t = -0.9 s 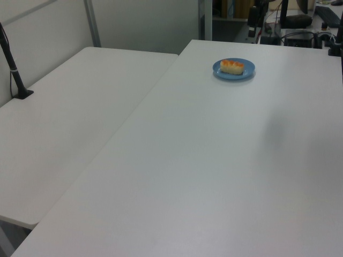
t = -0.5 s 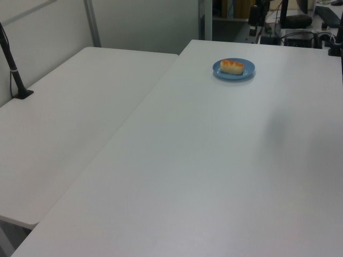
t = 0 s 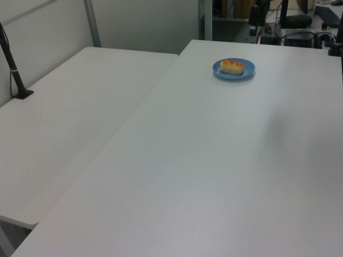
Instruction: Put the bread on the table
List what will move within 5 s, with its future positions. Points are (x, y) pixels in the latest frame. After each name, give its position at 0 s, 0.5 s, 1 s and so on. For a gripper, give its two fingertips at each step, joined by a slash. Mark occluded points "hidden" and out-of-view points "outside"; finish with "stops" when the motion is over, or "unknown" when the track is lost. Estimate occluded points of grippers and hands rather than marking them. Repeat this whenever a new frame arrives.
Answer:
golden bread roll: (232, 67) (232, 67) (232, 67) (232, 67) (232, 67) (231, 64) (224, 60) (210, 68) (210, 94) (211, 104) (212, 108)
gripper: (261, 26)/(253, 36) (264, 18)/(257, 28) (254, 32)/(245, 43) (248, 50)/(236, 59) (246, 63)/(233, 69) (240, 67)/(235, 69) (230, 57)/(226, 59) (220, 65)/(216, 68) (219, 92)/(216, 95) (221, 99)/(217, 105) (225, 88)/(216, 99)

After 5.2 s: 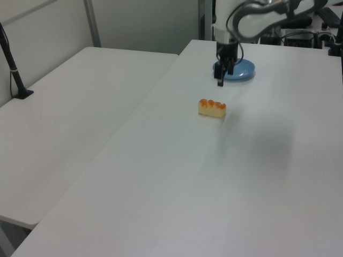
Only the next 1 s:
gripper: (230, 75)/(221, 86) (255, 34)/(243, 44) (263, 23)/(255, 34)

